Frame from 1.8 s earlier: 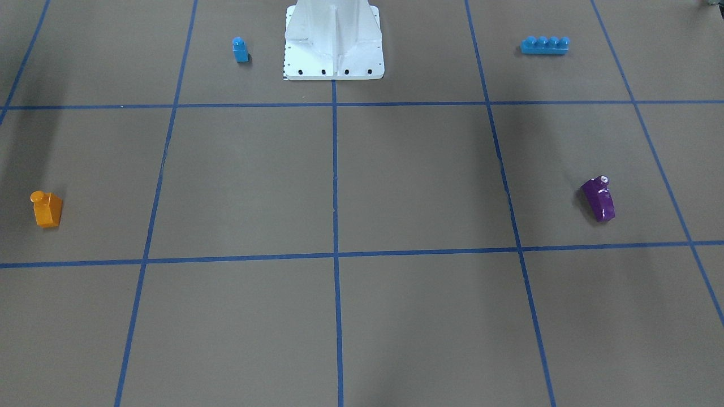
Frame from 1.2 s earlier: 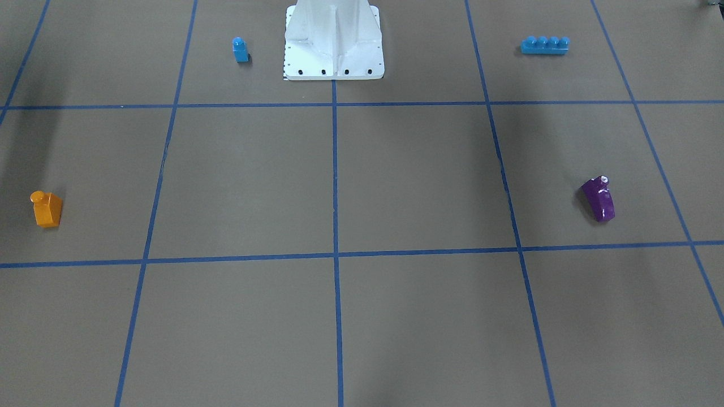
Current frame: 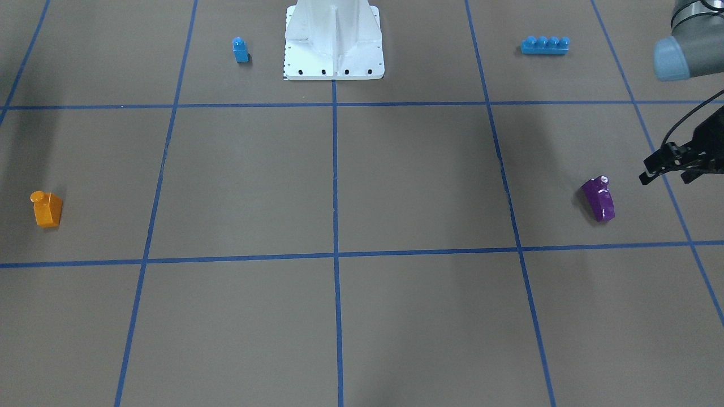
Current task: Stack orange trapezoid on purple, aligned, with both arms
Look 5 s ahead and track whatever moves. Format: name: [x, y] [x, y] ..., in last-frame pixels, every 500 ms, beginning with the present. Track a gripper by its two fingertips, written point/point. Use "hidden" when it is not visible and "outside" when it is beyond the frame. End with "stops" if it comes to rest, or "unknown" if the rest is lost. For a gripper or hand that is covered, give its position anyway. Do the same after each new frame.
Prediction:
purple trapezoid block: [598, 199] [598, 199] [598, 199] [598, 199] [591, 201] [575, 205] [488, 213] [381, 223] [351, 224] [337, 224] [337, 225]
robot's left gripper: [682, 182]/[643, 182] [635, 187]/[598, 192] [627, 197]/[592, 201] [616, 196]/[583, 199] [601, 198]/[587, 199] [585, 198]/[570, 197] [498, 212]/[482, 206] [393, 223]/[380, 214] [351, 231]/[339, 222] [346, 226]/[335, 217] [346, 228]/[323, 209]

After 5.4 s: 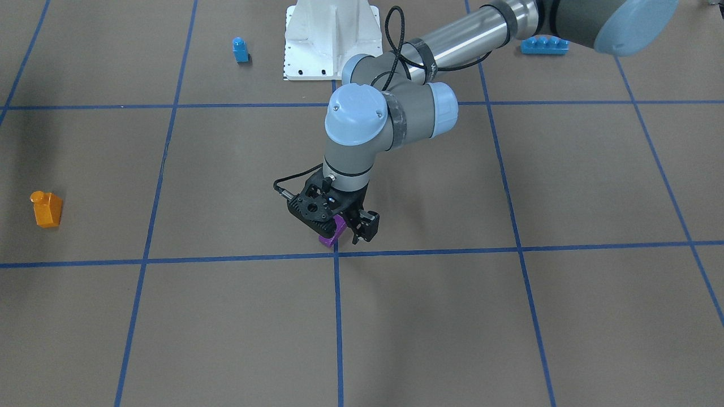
orange trapezoid block: [46, 209] [46, 209] [46, 209] [46, 209] [46, 209] [48, 209] [51, 209] [141, 211] [235, 213] [329, 215] [339, 215]
robot's left gripper: [353, 240]/[319, 216] [410, 238]/[363, 214] [455, 227]/[405, 205] [459, 226]/[409, 204] [460, 226]/[409, 204] [463, 226]/[413, 204] [463, 225]/[413, 203] [480, 224]/[430, 204] [563, 229]/[510, 209] [668, 228]/[612, 208] [678, 223]/[623, 205]
robot's right gripper: outside outside [48, 200]/[3, 202] [58, 208]/[13, 209] [57, 211]/[12, 215] [56, 215]/[21, 218] [59, 213]/[36, 215] [69, 209]/[52, 211] [169, 217]/[152, 214] [338, 220]/[322, 212] [363, 212]/[349, 203]

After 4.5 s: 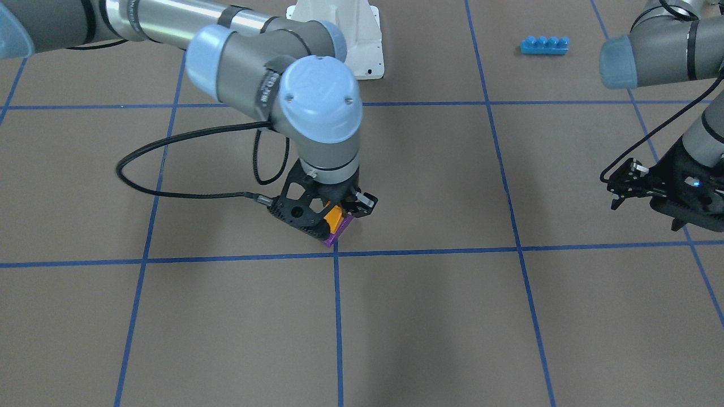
robot's right gripper: [342, 219]/[326, 211] [363, 212]/[349, 203] [358, 221]/[346, 211] [352, 220]/[340, 210] [351, 218]/[339, 208] [349, 218]/[337, 208] [348, 216]/[336, 207] [348, 216]/[336, 206] [349, 220]/[337, 211] [345, 221]/[333, 212] [346, 224]/[333, 215]

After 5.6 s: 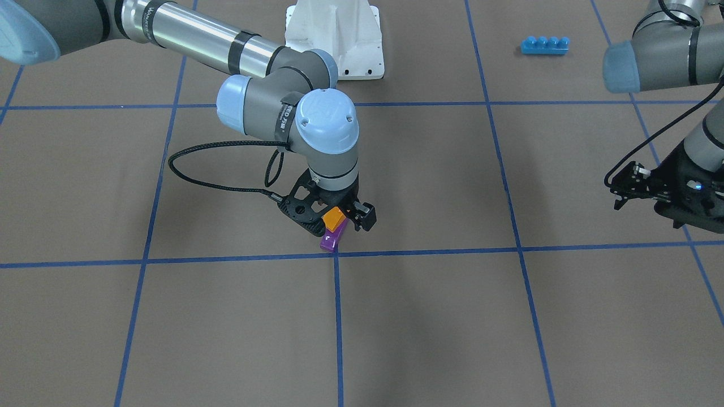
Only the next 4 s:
robot's left gripper: [673, 224]/[618, 207] [692, 221]/[637, 203] outside outside outside outside stops
robot's right gripper: [358, 232]/[323, 208] [314, 208]/[270, 190] [104, 207]/[49, 203] outside outside outside outside stops

